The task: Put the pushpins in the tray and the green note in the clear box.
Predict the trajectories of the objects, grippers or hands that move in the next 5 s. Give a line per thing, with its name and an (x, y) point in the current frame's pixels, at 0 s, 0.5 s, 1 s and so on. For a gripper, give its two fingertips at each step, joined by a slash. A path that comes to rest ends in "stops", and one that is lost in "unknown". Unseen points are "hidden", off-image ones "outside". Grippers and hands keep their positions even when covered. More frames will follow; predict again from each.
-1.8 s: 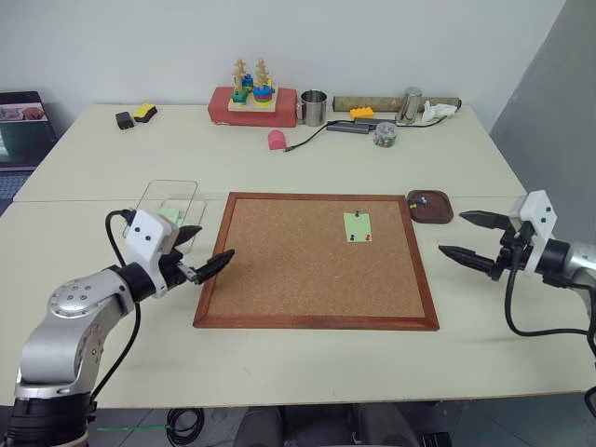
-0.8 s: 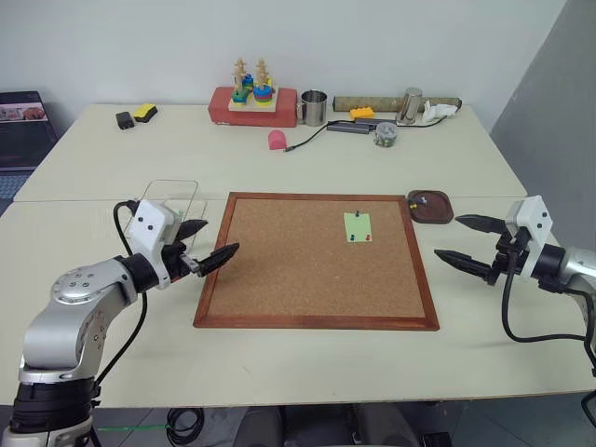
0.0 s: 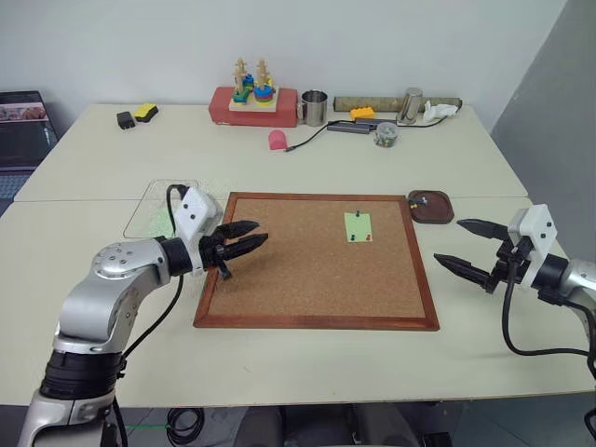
dark pushpin: (357, 213) (357, 213) (357, 213) (357, 213) (357, 213) (357, 213) (356, 209) (356, 195) (401, 183) hidden hidden
left gripper: (260, 224)/(268, 236) (297, 237)/(298, 239) (304, 244)/(305, 246) (310, 249)/(311, 251) (309, 250)/(309, 251) (309, 250)/(309, 251) (310, 250)/(310, 252) (311, 252)/(311, 254) (315, 255)/(315, 257) stops
right gripper: (456, 222)/(433, 255) (448, 223)/(423, 255) (403, 211)/(380, 238) (366, 202)/(345, 224) (361, 205)/(344, 221) (355, 208)/(349, 215) (353, 206)/(352, 208) (353, 192)/(352, 194) (399, 180)/(399, 182) (409, 190)/(407, 193) (417, 195)/(410, 203)

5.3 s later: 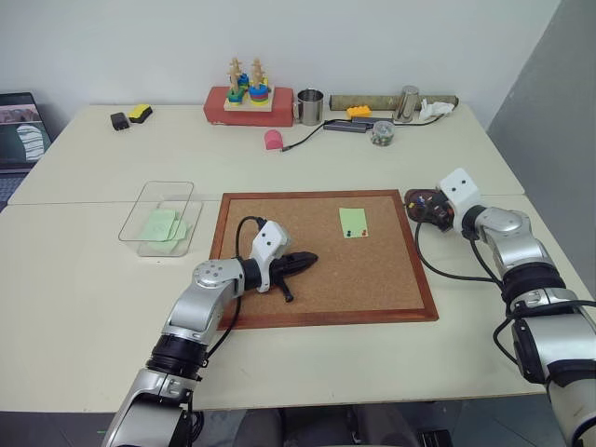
red pushpin: (365, 233) (365, 233) (365, 233) (365, 233) (365, 232) (367, 223) (373, 213) hidden (430, 208) stops
right gripper: (420, 194)/(408, 207) (437, 180)/(418, 199) (406, 204)/(392, 216) (379, 218)/(373, 225) (361, 227)/(361, 230) (364, 220)/(363, 223) (388, 207)/(387, 210) (426, 199)/(423, 203) (434, 199)/(425, 206) (436, 192)/(421, 202) (393, 210)/(380, 224)

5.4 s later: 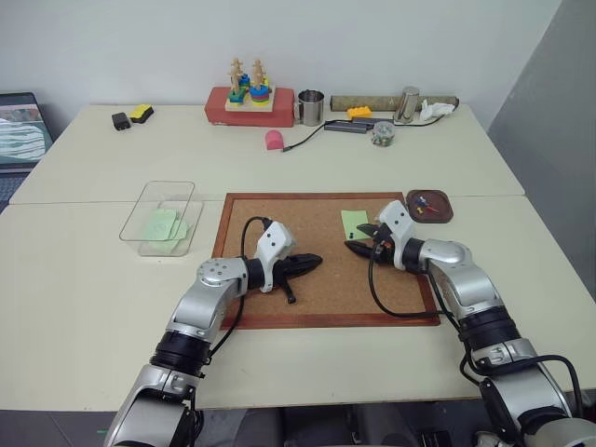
green paper note: (356, 224) (356, 224) (354, 208) (352, 206) (348, 203) (336, 208) (331, 208) (327, 208) (319, 210) (312, 213) (305, 211)
dark pushpin: (352, 235) (350, 236) (347, 221) (348, 221) (345, 223) (336, 230) (331, 230) (327, 224) (345, 205) hidden hidden
left gripper: (322, 258)/(322, 260) (322, 258)/(322, 260) (322, 258)/(322, 260) (325, 239)/(326, 238) (328, 216)/(330, 212) (341, 205)/(345, 199) (338, 203)/(340, 200) (335, 202)/(337, 200) (327, 205)/(329, 202) (323, 209)/(324, 207) (316, 207)/(318, 205)
right gripper: (356, 226)/(344, 242) (349, 233)/(348, 236) (347, 217)/(346, 220) (347, 217)/(346, 221) (344, 218)/(344, 223) (335, 225)/(334, 232) (330, 226)/(329, 232) (326, 220)/(324, 226) (358, 201)/(356, 205) (417, 199)/(414, 203) (420, 193)/(415, 203)

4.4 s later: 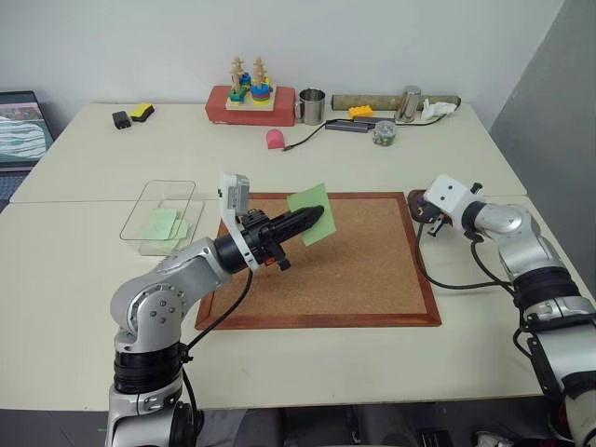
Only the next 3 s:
green paper note: (312, 213) (310, 213) (283, 204) (204, 191) (140, 183) (141, 189) (159, 210)
left gripper: (323, 210)/(324, 208) (321, 209)/(323, 207) (293, 200)/(295, 197) (213, 187)/(215, 184) (145, 180)/(147, 177) (138, 188)/(167, 186) (152, 194)/(195, 199)
right gripper: (416, 199)/(414, 203) (418, 197)/(413, 205) (428, 173)/(419, 197) (378, 177)/(372, 212) (322, 187)/(319, 224) stops

